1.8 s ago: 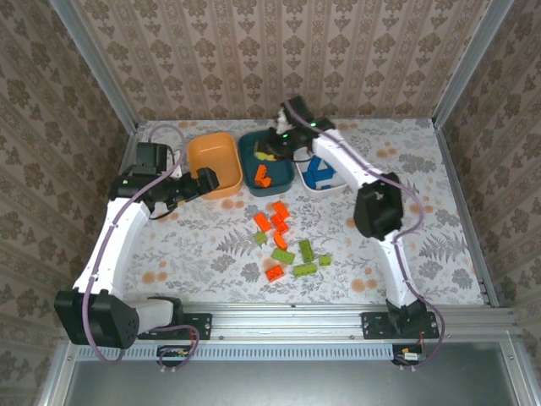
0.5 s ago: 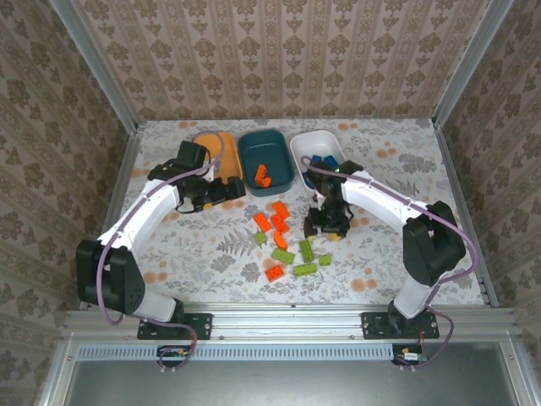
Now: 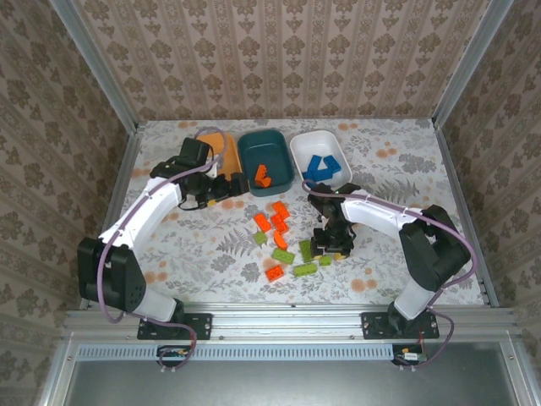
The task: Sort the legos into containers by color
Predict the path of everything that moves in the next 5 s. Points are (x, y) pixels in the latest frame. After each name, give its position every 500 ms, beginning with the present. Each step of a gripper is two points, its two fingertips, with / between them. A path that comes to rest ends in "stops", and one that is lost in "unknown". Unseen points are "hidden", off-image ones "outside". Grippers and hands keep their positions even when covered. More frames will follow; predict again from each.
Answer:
small green lego: (325, 260) (325, 258) (303, 217) (239, 162) (207, 171) hidden hidden hidden hidden (200, 162) (199, 162)
long green lego: (306, 250) (306, 250) (306, 250) (306, 250) (306, 250) (306, 250) (306, 250) (307, 250) (305, 233) (267, 182) (232, 167)
robot's left gripper: (220, 200)/(246, 191) (219, 200)/(245, 190) (208, 197)/(233, 186) (188, 200)/(213, 186) (186, 201)/(211, 188) (224, 209)/(251, 204) (228, 207)/(255, 200) (224, 204)/(250, 196) (220, 204)/(246, 195) (200, 196)/(225, 184) (190, 203)/(214, 189)
robot's right gripper: (318, 258)/(334, 258) (320, 261)/(332, 261) (298, 216)/(306, 219) (236, 160)/(241, 165) (227, 154)/(238, 163) (289, 199)/(304, 202) (299, 242)/(315, 240) (300, 251)/(315, 248) (304, 236)/(313, 236) (265, 168)/(270, 174) (222, 146)/(231, 157)

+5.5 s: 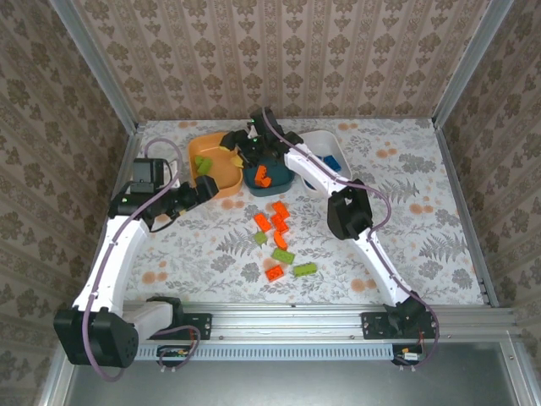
long green lego: (304, 269) (304, 269) (304, 269) (304, 269) (304, 269) (304, 269) (278, 234) (246, 189) (220, 174) (216, 180) (216, 181)
robot's left gripper: (191, 202)/(215, 189) (205, 200)/(230, 189) (236, 195)/(263, 195) (284, 210)/(305, 228) (305, 252)/(316, 273) (304, 266)/(312, 281) (305, 266)/(307, 270) (265, 179)/(270, 182) (217, 170)/(222, 171) (207, 175)/(223, 176) (197, 165)/(222, 166)
robot's right gripper: (221, 147)/(231, 159) (251, 149)/(264, 160) (312, 189)/(327, 199) (335, 216)/(350, 227) (343, 228)/(358, 239) (345, 227)/(359, 239) (347, 225)/(362, 238) (348, 223)/(362, 235) (341, 223)/(355, 235) (317, 231)/(334, 236) (291, 252)/(302, 241)

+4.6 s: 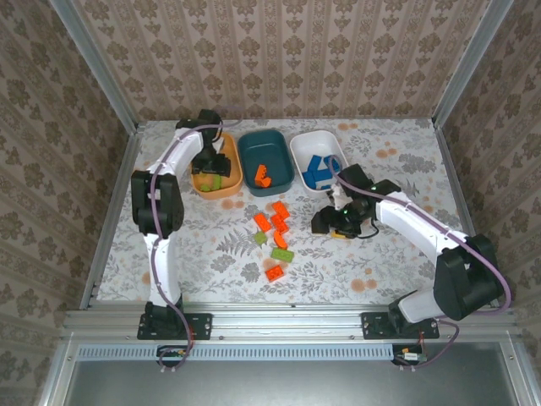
long green lego: (282, 255) (282, 255) (282, 255) (282, 255) hidden (284, 253) (286, 252) (293, 249) (299, 246) (281, 223) (228, 177)
robot's left gripper: (206, 175)/(224, 176) (196, 169)/(221, 169) (186, 192)/(213, 192) (185, 195)/(213, 193) (185, 196)/(213, 194) (187, 195)/(216, 192) (187, 198)/(217, 196) (187, 201)/(218, 199) (187, 201)/(218, 199) (183, 194)/(214, 189) (179, 197)/(208, 186)
robot's right gripper: (314, 232)/(331, 235) (290, 254)/(301, 243) (287, 262)/(297, 248) (287, 265)/(297, 249) (294, 260)/(301, 250) (300, 254)/(318, 244) (279, 258)/(307, 247) (270, 257)/(296, 248) (285, 255)/(303, 250) (286, 226)/(304, 227) (216, 168)/(231, 178)

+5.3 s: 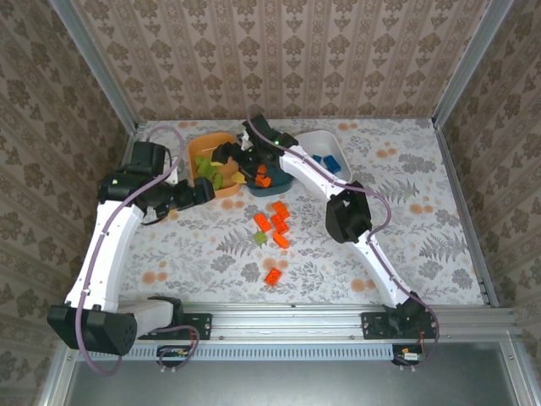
robot's left gripper: (180, 205)/(210, 195) (229, 213)/(256, 223) (254, 225)/(270, 239) (252, 231)/(267, 244) (252, 238)/(262, 247) (252, 238)/(258, 243) (207, 186)/(215, 186) (204, 177)/(215, 176) (194, 175)/(214, 172) (181, 194)/(204, 189) (180, 193)/(204, 188)
robot's right gripper: (214, 164)/(232, 177) (285, 153)/(305, 166) (323, 216)/(343, 226) (324, 219)/(343, 230) (326, 219)/(345, 229) (326, 219)/(345, 229) (323, 218)/(343, 229) (310, 236)/(335, 238) (278, 240)/(299, 234) (276, 246)/(293, 238) (279, 247)/(287, 243)

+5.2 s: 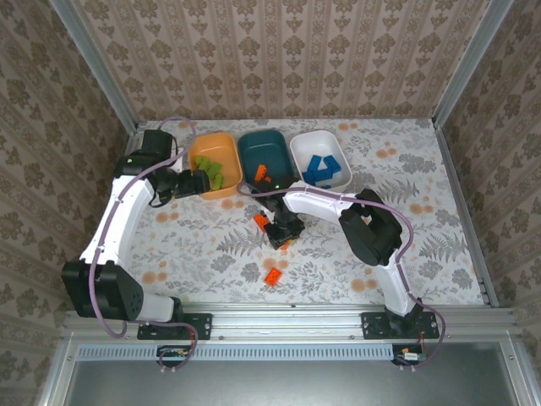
curved orange lego: (281, 242) (284, 215) (276, 188) (274, 175) (278, 171) stops
orange lego brick: (272, 277) (272, 277) (272, 277) (272, 277) (272, 277) (272, 277) (272, 277) (272, 277) (273, 278) (267, 240) (258, 170)
robot's left gripper: (180, 193)/(204, 187) (184, 192)/(209, 185) (185, 194)/(211, 186) (191, 202)/(219, 195) (218, 206)/(247, 209) (250, 240)/(275, 255) (267, 259)/(288, 273) (270, 268)/(288, 280) (268, 278)/(283, 287) (265, 257)/(272, 261) (254, 148)/(261, 148)
robot's right gripper: (280, 247)/(286, 243) (273, 230)/(280, 228) (272, 181)/(278, 184) (263, 170)/(276, 176) (277, 170)/(292, 177) (318, 217)/(335, 224) (326, 218)/(343, 225) (329, 218)/(346, 225) (329, 218)/(346, 225) (329, 212)/(346, 220) (330, 207)/(346, 216)

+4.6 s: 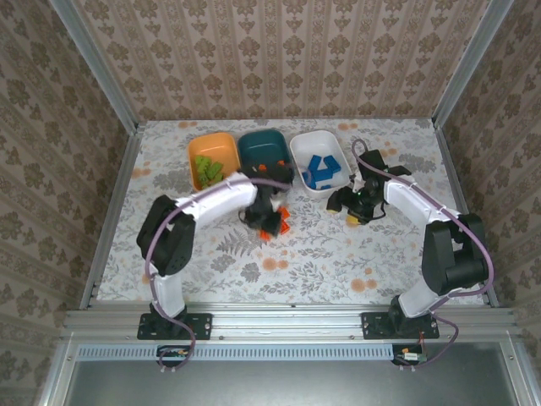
orange lego brick: (265, 233) (258, 169) (266, 170) (270, 172) (270, 172) (270, 172) (270, 172) hidden hidden hidden (270, 172)
robot's left gripper: (264, 232)/(271, 235) (254, 153)/(261, 153) (255, 162)/(267, 163) (249, 154)/(268, 155) (222, 156)/(245, 157) (184, 200)/(208, 195) stops
robot's right gripper: (330, 211)/(347, 219) (330, 205)/(346, 214) (339, 215)/(357, 226) (339, 219)/(358, 229) (308, 212)/(328, 218) (273, 221)/(293, 220) (274, 227)/(291, 221) (275, 229)/(290, 223) (279, 230)/(292, 224) stops

